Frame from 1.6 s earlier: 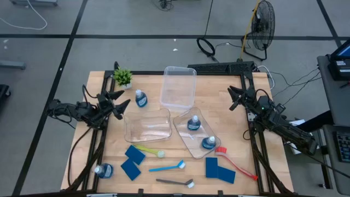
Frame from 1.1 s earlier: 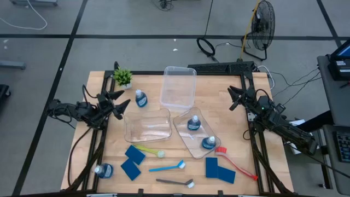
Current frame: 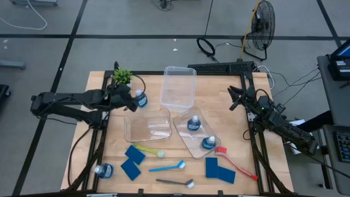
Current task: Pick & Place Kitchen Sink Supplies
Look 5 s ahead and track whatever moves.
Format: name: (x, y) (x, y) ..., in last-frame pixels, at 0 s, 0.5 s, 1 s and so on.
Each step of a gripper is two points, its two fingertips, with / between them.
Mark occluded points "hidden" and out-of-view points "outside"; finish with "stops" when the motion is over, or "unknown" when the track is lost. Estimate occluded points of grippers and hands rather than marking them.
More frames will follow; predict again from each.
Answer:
blue soap bottle: (142, 99) (142, 98) (143, 98) (144, 97) (146, 97) (149, 97) (152, 96) (152, 96) (153, 96) stops
robot's left gripper: (127, 90)/(137, 97) (134, 96)/(144, 102) (138, 93)/(148, 101) (138, 92)/(147, 99) (140, 94)/(144, 97) (144, 92)/(147, 94) (147, 91)/(150, 93) (149, 87)/(155, 95) (150, 92)/(154, 100) (149, 93)/(154, 101) (147, 92)/(152, 100)

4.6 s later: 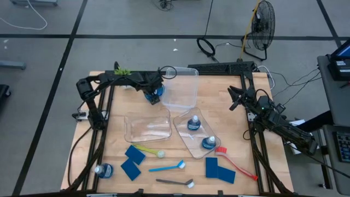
blue soap bottle: (154, 94) (154, 94) (154, 95) (153, 97) (156, 109) (166, 127) (172, 133) (172, 132) (173, 130) stops
robot's left gripper: (149, 94)/(153, 102) (147, 92)/(152, 100) (141, 93)/(143, 96) (141, 87)/(144, 91) (162, 109)/(163, 115) (174, 132)/(172, 138) (177, 135)/(175, 141) (178, 134)/(176, 140) stops
robot's right gripper: (228, 89)/(229, 87) (228, 89)/(229, 87) (228, 89)/(229, 87) (228, 89)/(229, 87) (228, 89)/(229, 87) (227, 89)/(229, 87) (224, 93)/(225, 93) (237, 103)/(236, 101) (195, 124)/(194, 121) (177, 140)/(177, 125) (173, 130)/(174, 116)

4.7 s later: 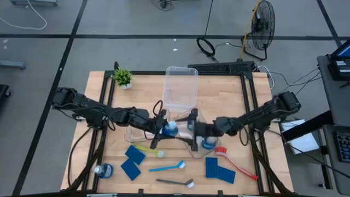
blue soap bottle: (170, 129) (170, 129) (170, 129) (170, 129) (175, 129) (185, 129) (190, 129) (190, 131) (195, 130) (197, 131) (196, 136)
robot's left gripper: (177, 131)/(176, 137) (177, 131)/(176, 137) (177, 131)/(176, 137) (177, 131)/(176, 137) (176, 119)/(175, 131) (165, 112)/(164, 128) stops
robot's right gripper: (174, 135)/(175, 120) (173, 131)/(174, 117) (167, 132)/(168, 119) (166, 130)/(166, 121) (169, 128)/(170, 121) (181, 131)/(182, 124) (185, 128)/(187, 122) (184, 131)/(185, 125) (192, 130)/(192, 123) (193, 130)/(193, 124) (193, 137)/(191, 131)

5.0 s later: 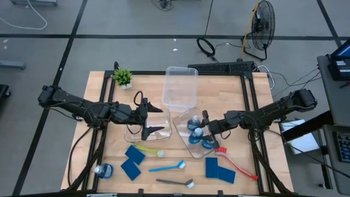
blue soap bottle: (196, 136) (198, 130) (199, 129) (194, 134) stops
blue soap bottle: (209, 142) (208, 142) (207, 142) (203, 144) (199, 147) stops
robot's left gripper: (164, 111)/(165, 127) (164, 110)/(165, 126) (164, 110)/(165, 126) (164, 110)/(165, 126) (164, 110)/(165, 126) (163, 111)/(164, 126) (144, 118)/(147, 132) (102, 155)/(114, 165) (92, 169)/(108, 173) (90, 168)/(106, 170) (97, 172)/(111, 174)
robot's right gripper: (193, 137)/(191, 131) (195, 126)/(193, 119) (192, 128)/(191, 122) (189, 137)/(187, 131) (185, 137)/(183, 131) (186, 139)/(183, 128) (196, 139)/(191, 127) (198, 157)/(191, 146) (198, 158)/(192, 146) (200, 161)/(193, 150) (202, 164)/(194, 153)

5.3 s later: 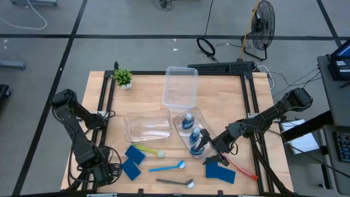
blue soap bottle: hidden hidden (116, 159) (141, 152) (151, 148) (158, 144) (162, 143) (163, 143) (173, 139) (199, 130) (208, 134)
robot's left gripper: (96, 172)/(107, 174) (100, 177)/(106, 179) (112, 161)/(117, 163) (131, 152)/(136, 156) (138, 144)/(140, 150) (147, 141)/(149, 147) (150, 141)/(153, 147) (151, 140)/(155, 149) (153, 129)/(157, 143) (150, 122)/(154, 135) (149, 121)/(155, 134)
robot's right gripper: (202, 164)/(194, 153) (202, 164)/(194, 153) (203, 167)/(196, 156) (187, 153)/(185, 139) (170, 150)/(167, 138) (166, 147)/(163, 136) (156, 151)/(153, 139) (156, 148)/(154, 143) (163, 146)/(162, 140) (194, 133)/(193, 127) (204, 137)/(204, 132)

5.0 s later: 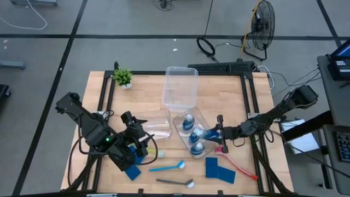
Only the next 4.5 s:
blue soap bottle: (208, 134) (201, 140) stops
robot's left gripper: (149, 121)/(155, 134) (149, 121)/(156, 133) (164, 122)/(171, 133) (186, 131)/(189, 144) (195, 134)/(197, 146) (198, 135)/(199, 141) (190, 135)/(192, 140) (190, 133)/(191, 139) (188, 129)/(190, 143) (158, 130)/(160, 148)
robot's right gripper: (204, 137)/(204, 132) (197, 143)/(197, 138) (197, 143)/(196, 138) (197, 143)/(196, 138) (197, 143)/(196, 138) (197, 143)/(196, 138) (200, 143)/(198, 132) (206, 138)/(205, 126) (206, 138)/(205, 127) (211, 147)/(209, 135)

